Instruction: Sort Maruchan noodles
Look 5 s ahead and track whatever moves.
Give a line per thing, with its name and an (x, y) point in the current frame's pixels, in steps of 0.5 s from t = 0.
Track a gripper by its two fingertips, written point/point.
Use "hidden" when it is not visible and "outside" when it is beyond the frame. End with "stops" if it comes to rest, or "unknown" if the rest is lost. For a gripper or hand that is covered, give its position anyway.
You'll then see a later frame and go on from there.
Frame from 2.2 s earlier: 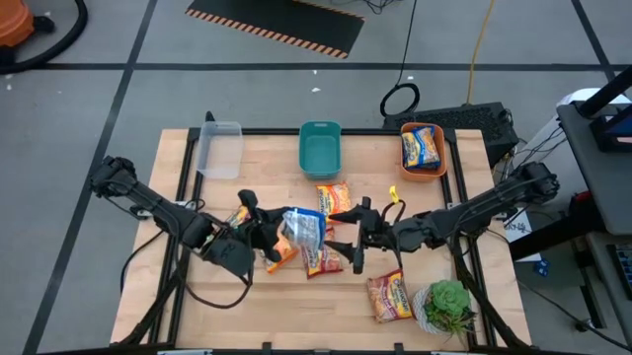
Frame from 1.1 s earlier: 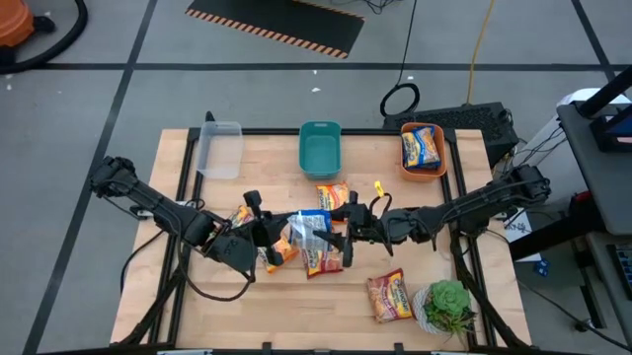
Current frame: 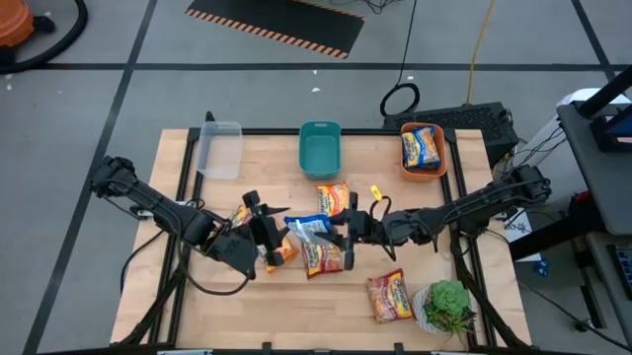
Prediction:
blue noodle packet: (309, 229) (333, 198) (357, 166) (380, 135) (394, 137) (408, 139) (423, 141) (424, 142) stops
robot's left gripper: (291, 209)/(297, 223) (274, 201)/(281, 217) (258, 202)/(266, 218) (257, 205)/(265, 221) (257, 203)/(265, 219) (258, 198)/(266, 214) (258, 195)/(267, 210) (259, 197)/(267, 212) (259, 199)/(266, 214) (259, 203)/(266, 219) (261, 210)/(267, 225)
robot's right gripper: (314, 228)/(316, 219) (314, 218)/(316, 209) (341, 184)/(346, 176) (378, 143)/(385, 138) (403, 129)/(410, 124) (425, 135)/(432, 131) (428, 138)/(434, 135) (425, 138)/(434, 133) (407, 137)/(424, 129) (400, 144)/(414, 137) (407, 144)/(410, 143)

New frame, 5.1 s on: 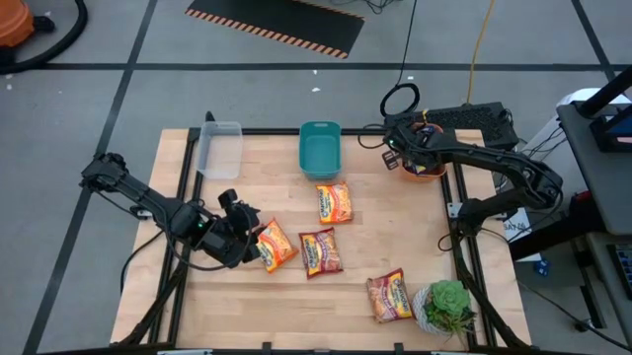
robot's left gripper: (261, 210)/(267, 226) (261, 211)/(266, 227) (261, 211)/(267, 226) (261, 211)/(267, 226) (261, 211)/(267, 226) (267, 211)/(273, 226) (272, 209)/(277, 226) (273, 205)/(278, 221) (271, 210)/(275, 227) (267, 216)/(271, 233) (266, 222)/(270, 238)
robot's right gripper: (407, 144)/(408, 144) (409, 143)/(410, 143) (411, 137)/(411, 137) (400, 138)/(400, 138) (371, 165)/(371, 165) (359, 215)/(363, 208) (351, 229)/(357, 215) (347, 228)/(353, 214) (348, 222)/(354, 208) (345, 216)/(352, 203) (344, 213)/(349, 202)

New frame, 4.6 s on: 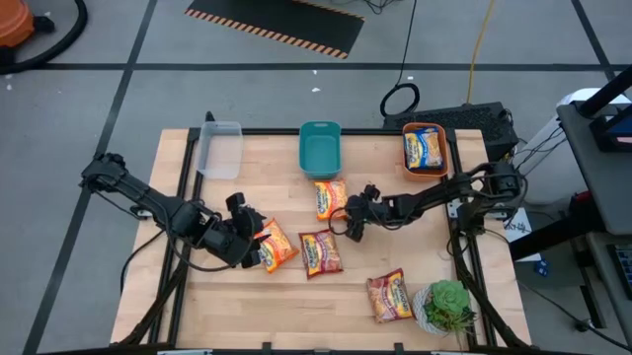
orange noodle packet: (331, 199) (327, 198) (326, 204) (332, 210) (351, 214) (352, 217) stops
robot's left gripper: (267, 217)/(271, 234) (266, 222)/(270, 238) (266, 221)/(270, 238) (267, 214)/(272, 230) (271, 207)/(276, 222) (276, 206)/(281, 221) (278, 206)/(282, 221) stops
robot's right gripper: (344, 215)/(351, 202) (344, 213)/(348, 203) (347, 208)/(347, 207) (345, 204)/(345, 204) (351, 199)/(351, 199) (356, 206)/(356, 205) (373, 224)/(376, 217) (376, 231)/(381, 220) (379, 230)/(385, 219) (380, 228)/(384, 218) (375, 223)/(375, 223)

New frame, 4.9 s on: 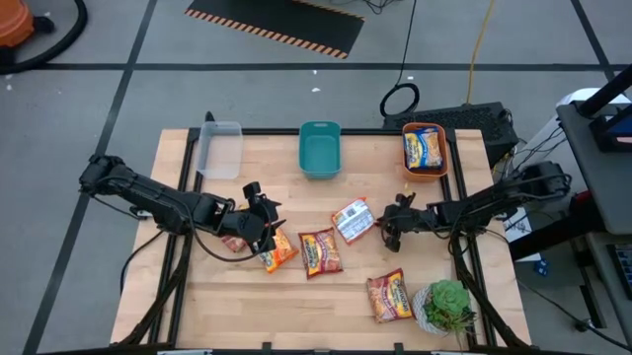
orange noodle packet: (354, 220) (346, 216) (345, 203) (346, 199) (343, 201) (341, 205) (340, 210) (338, 205) (333, 183) (328, 160) (322, 136)
robot's left gripper: (282, 204)/(286, 219) (287, 204)/(291, 220) (290, 213)/(292, 229) (301, 202)/(307, 222) (320, 200)/(326, 220) (326, 201)/(330, 220) (331, 210)/(331, 220) (331, 212)/(332, 220) (329, 210)/(329, 218) (318, 165)/(319, 173) (310, 135)/(312, 142)
robot's right gripper: (376, 224)/(377, 221) (367, 218)/(367, 218) (358, 203)/(358, 203) (357, 199)/(357, 199) (356, 201)/(356, 201) (354, 210)/(354, 210) (355, 214)/(355, 214) (355, 215)/(355, 214) (362, 213)/(363, 204) (384, 201)/(384, 190) (387, 182)/(391, 171)

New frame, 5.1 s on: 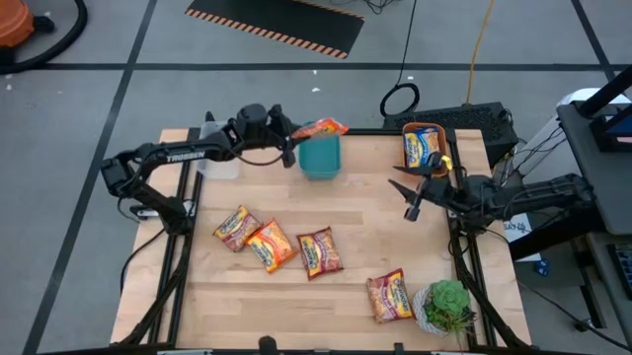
orange noodle packet: (320, 129) (320, 117) (321, 102) (321, 110) (322, 119) (321, 131) (319, 141) (317, 151) stops
robot's left gripper: (308, 130)/(310, 138) (307, 119)/(309, 126) (307, 103)/(310, 110) (307, 106)/(309, 113) (311, 119)/(313, 125) (308, 123)/(309, 129) (306, 123)/(307, 129) (303, 120)/(306, 130) (305, 127)/(308, 136) (302, 140)/(306, 151) (298, 194)/(299, 207)
robot's right gripper: (389, 180)/(394, 168) (403, 172)/(408, 160) (405, 172)/(410, 160) (404, 186)/(407, 173) (403, 187)/(406, 174) (403, 187)/(406, 174) (403, 187)/(406, 174) (403, 187)/(406, 174) (402, 184)/(405, 171) (397, 182)/(400, 170) (383, 188)/(387, 177)

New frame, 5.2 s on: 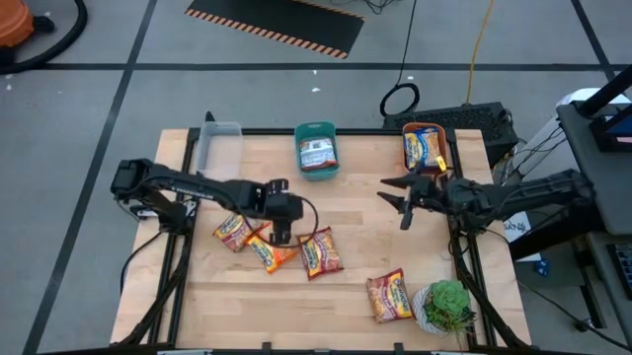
orange noodle packet: (272, 246) (272, 246) (272, 246) (272, 246) (272, 248) (272, 252) (274, 256) (278, 256) stops
robot's left gripper: (293, 206)/(293, 219) (279, 209)/(285, 220) (268, 213)/(277, 220) (271, 212)/(281, 219) (270, 217)/(279, 223) (274, 223)/(278, 225) (290, 226)/(290, 226) (297, 223)/(297, 223) (283, 242)/(284, 247) (260, 238)/(263, 248) (257, 236)/(259, 248)
robot's right gripper: (378, 192)/(381, 182) (374, 229)/(374, 218) (375, 248)/(374, 237) (376, 250)/(374, 239) (376, 250)/(374, 239) (376, 250)/(374, 238) (376, 249)/(374, 237) (374, 239)/(373, 227) (371, 234)/(371, 222) stops

